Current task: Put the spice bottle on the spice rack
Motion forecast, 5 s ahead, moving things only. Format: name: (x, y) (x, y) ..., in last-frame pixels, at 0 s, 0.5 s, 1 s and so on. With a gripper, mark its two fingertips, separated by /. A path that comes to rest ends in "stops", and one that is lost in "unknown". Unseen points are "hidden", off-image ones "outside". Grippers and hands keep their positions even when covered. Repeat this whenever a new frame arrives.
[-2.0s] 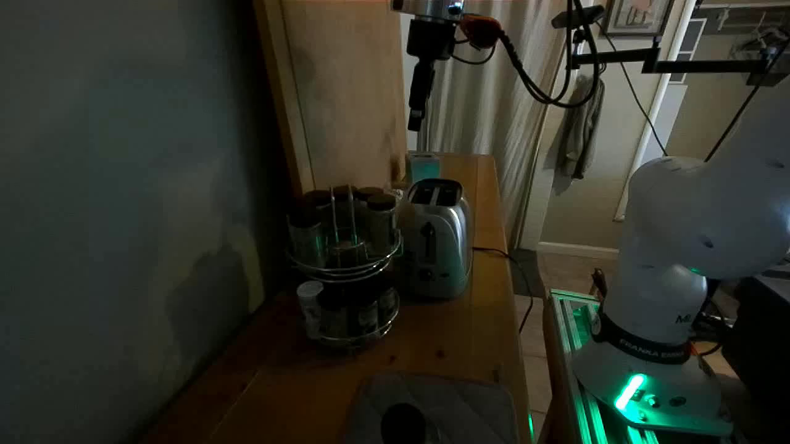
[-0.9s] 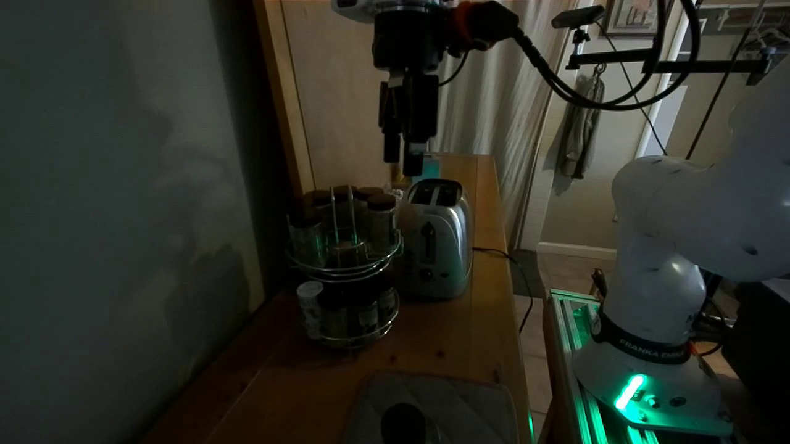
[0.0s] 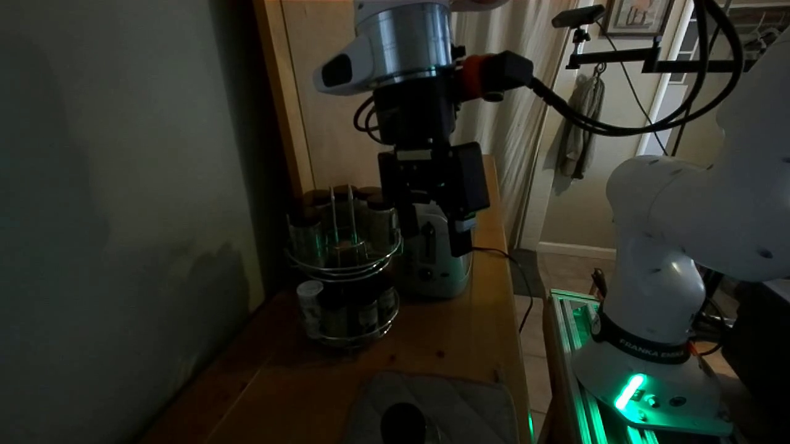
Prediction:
gripper: (411, 236)/(457, 252) (420, 301)/(491, 333) (393, 360)/(473, 406) (382, 385)/(458, 430) (389, 401)/(465, 442) (379, 407)/outside (379, 407)/outside (379, 404)/outside stops

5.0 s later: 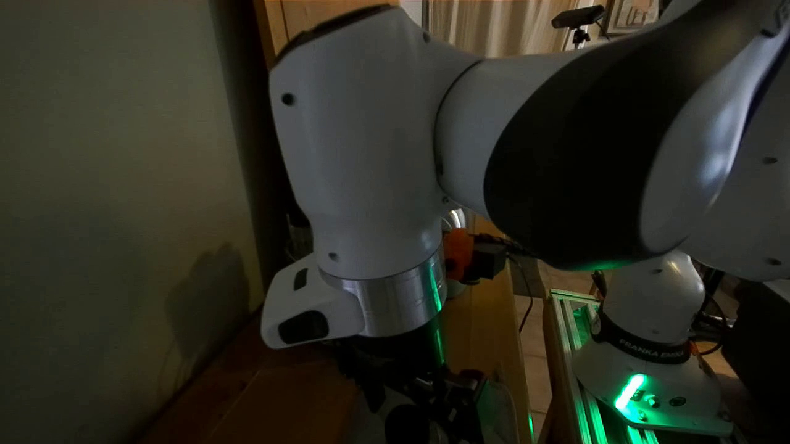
glass spice bottle with dark lid: (407, 432) (407, 432) (402, 428) (388, 395) (376, 348) (368, 315) (355, 254) (352, 224) (350, 223) (342, 232) (336, 239)
gripper: (379, 403)/(452, 443) (371, 414)/outside (384, 425)/outside (366, 381)/(405, 404) (350, 311)/(387, 332) (347, 293)/(381, 315) (340, 214)/(361, 233) (342, 190)/(354, 207) (342, 197)/(352, 214) (331, 207)/(340, 225) (336, 217)/(344, 236)

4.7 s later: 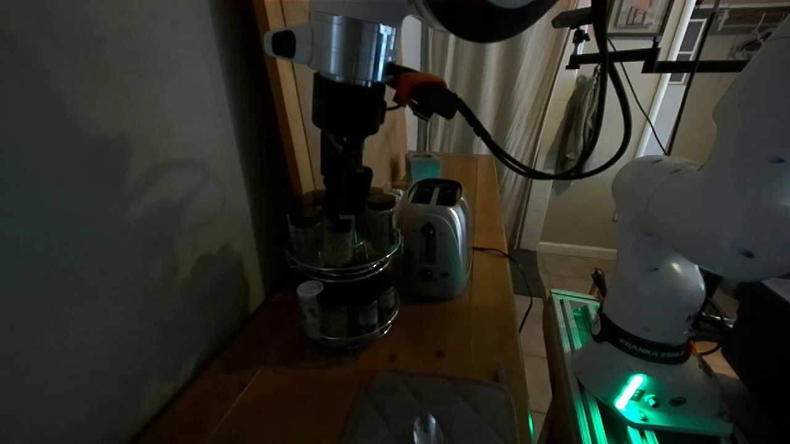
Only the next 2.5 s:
glass spice bottle with dark lid: (338, 237) (334, 240) (330, 244) (323, 245) (314, 239) (312, 237)
gripper: (332, 211)/(340, 230) (338, 221)/(346, 239) (337, 218)/(349, 246) (326, 203)/(343, 239) (316, 181)/(334, 219) (323, 151)/(332, 189)

